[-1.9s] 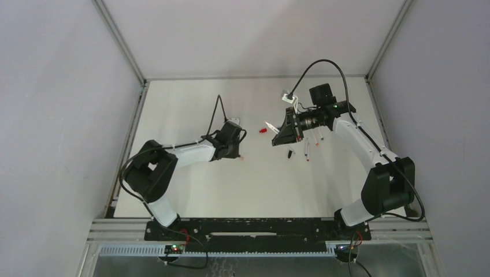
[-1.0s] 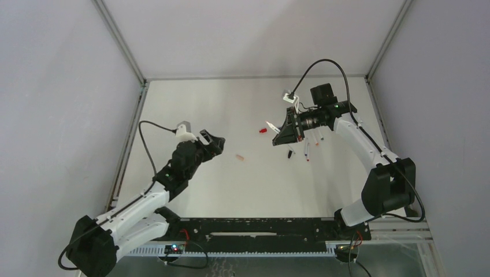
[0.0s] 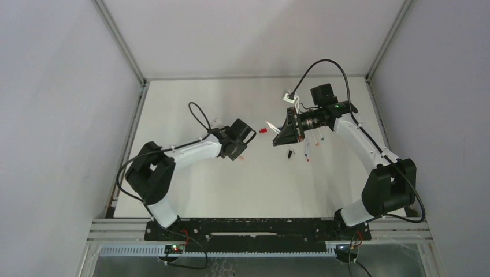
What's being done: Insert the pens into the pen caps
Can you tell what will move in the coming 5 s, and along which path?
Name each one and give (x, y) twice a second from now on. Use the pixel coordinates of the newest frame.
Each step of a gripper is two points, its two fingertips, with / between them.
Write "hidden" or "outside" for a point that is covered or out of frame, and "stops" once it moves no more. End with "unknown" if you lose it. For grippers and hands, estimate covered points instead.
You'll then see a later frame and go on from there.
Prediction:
orange pen cap: (240, 157) (240, 158) (239, 159) (236, 160) (233, 161) (230, 161) (228, 160) (229, 154) (232, 144) stops
white marker with orange tip: (277, 130) (278, 130) (278, 130) (278, 130) (279, 129) (278, 131) (276, 133) (269, 141) (256, 152) (249, 154) (248, 152)
robot's left gripper: (237, 154)/(242, 149) (238, 159)/(243, 154) (238, 160)/(241, 158) (234, 163)/(236, 162) (228, 164)/(234, 162) (229, 164)/(232, 163) (229, 163)/(230, 162) (231, 150)/(232, 149) (233, 143)/(233, 142) stops
robot's right gripper: (274, 144)/(274, 142) (274, 143)/(274, 142) (275, 143)/(275, 142) (275, 143)/(275, 141) (275, 142)/(275, 141) (275, 142)/(275, 141) (276, 143)/(276, 142) (266, 154)/(266, 152) (254, 166)/(254, 164) (249, 166)/(249, 164) (248, 164)/(249, 162)

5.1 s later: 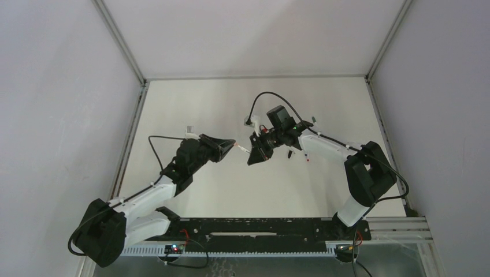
orange pen cap: (234, 144) (234, 144) (236, 144) (238, 145) (240, 143) (242, 137) (243, 131) (245, 130) (250, 137) stops
white marker with orange tip: (248, 152) (248, 152) (248, 151) (249, 151) (251, 151) (253, 146) (254, 141) (257, 140) (262, 146) stops
robot's left gripper: (233, 142)/(233, 141) (234, 142)/(234, 141) (236, 143)/(236, 142) (238, 145)/(239, 144) (240, 143)/(241, 142) (243, 135)/(244, 134) (241, 136)/(245, 132) (233, 134)/(238, 137) (235, 129)/(243, 139) (246, 128)/(249, 133) (251, 129)/(252, 132)
robot's right gripper: (248, 164)/(249, 162) (248, 163)/(249, 162) (248, 163)/(249, 162) (247, 164)/(248, 163) (248, 162)/(249, 161) (249, 156)/(250, 155) (251, 154)/(251, 152) (254, 152)/(254, 151) (259, 160)/(259, 158) stops

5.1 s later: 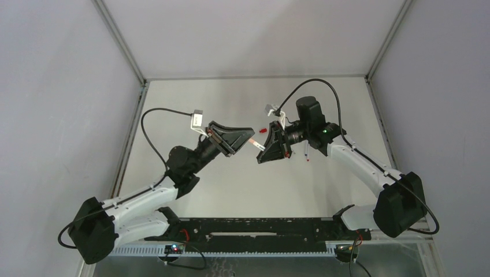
orange pen cap: (250, 140) (251, 140) (251, 140) (258, 137) (262, 139) (264, 140) (258, 139) (274, 127) (304, 113) hidden hidden
white marker with orange tip: (263, 148) (263, 148) (263, 148) (267, 147) (271, 149) (271, 151) (267, 148) (282, 136) (310, 122) hidden hidden
robot's left gripper: (251, 129)/(252, 131) (253, 130)/(254, 131) (254, 131)/(254, 131) (263, 128)/(263, 128) (269, 132)/(269, 132) (272, 132)/(272, 133) (252, 126)/(256, 130) (226, 135)/(240, 145) (223, 144)/(241, 150) stops
robot's right gripper: (258, 161)/(258, 160) (258, 161)/(257, 160) (258, 161)/(258, 160) (261, 160)/(261, 158) (265, 164)/(265, 163) (266, 165)/(266, 163) (259, 160)/(259, 158) (273, 143)/(273, 141) (309, 131)/(311, 130) (315, 129)/(318, 129) (316, 131)/(318, 131)

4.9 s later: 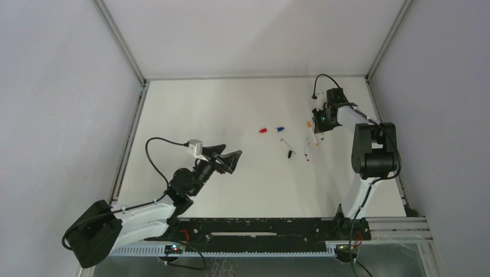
robot's left gripper: (225, 145)/(240, 150) (226, 150)/(237, 155) (228, 154)/(237, 159) (230, 157)/(238, 161) (230, 157)/(239, 162) (227, 156)/(235, 161) (225, 154)/(238, 159) stops
robot's right gripper: (316, 132)/(318, 131) (317, 132)/(319, 132) (317, 134)/(319, 134) (316, 135)/(319, 134) (316, 136)/(320, 135) (317, 120)/(320, 119) (304, 132)/(309, 125) (292, 137)/(296, 134) (294, 136)/(299, 135) (298, 139)/(302, 138) (302, 140)/(306, 140)

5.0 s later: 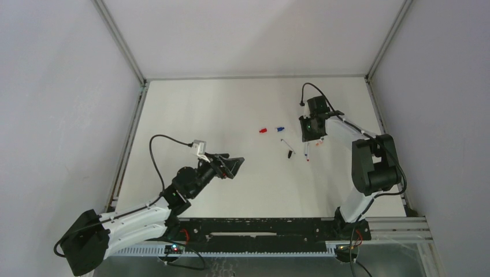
thin white pen with blue end: (306, 147) (306, 147) (306, 147) (306, 147) (306, 147) (306, 147) (306, 147) (303, 145) (299, 140) (291, 143) (282, 148)
thin white pen with red end: (308, 152) (308, 152) (308, 152) (308, 152) (308, 152) (308, 152) (309, 152) (312, 152) (317, 152) stops
robot's left gripper: (229, 154)/(242, 157) (229, 154)/(242, 157) (229, 153)/(242, 157) (228, 153)/(242, 157) (228, 153)/(241, 156) (228, 153)/(241, 156) (228, 153)/(241, 156) (232, 153)/(244, 156) (244, 157)/(253, 160) (252, 156)/(258, 159) (260, 143)/(263, 145)
robot's right gripper: (302, 140)/(306, 140) (303, 141)/(307, 140) (304, 143)/(307, 143) (305, 143)/(308, 143) (305, 143)/(307, 143) (304, 145)/(307, 144) (303, 145)/(306, 145) (301, 146)/(301, 146) (299, 136)/(299, 136) (290, 139)/(290, 139) (280, 147)/(280, 147)

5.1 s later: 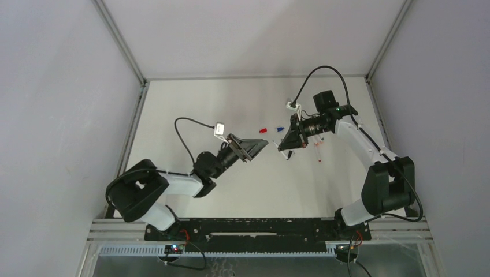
thin white pen with blue end: (279, 150) (279, 151) (278, 151) (275, 147) (273, 144) (272, 144) (272, 144) (288, 134) (301, 127) (307, 125) (310, 123)
robot's left gripper: (262, 140)/(265, 141) (272, 140)/(274, 140) (275, 140)/(275, 140) (268, 136)/(268, 136) (263, 131)/(263, 131) (263, 131)/(263, 131) (261, 131)/(262, 131) (245, 133)/(250, 133) (263, 118)/(275, 124) (273, 119)/(279, 126) (277, 123)/(282, 128)
robot's right gripper: (279, 148)/(279, 148) (278, 150)/(278, 150) (277, 150)/(277, 150) (275, 153)/(275, 149) (271, 155)/(271, 153) (267, 153)/(266, 151) (267, 153)/(267, 153) (285, 142)/(285, 142) (297, 135)/(297, 135) (305, 131)/(305, 131) (305, 131)/(306, 131)

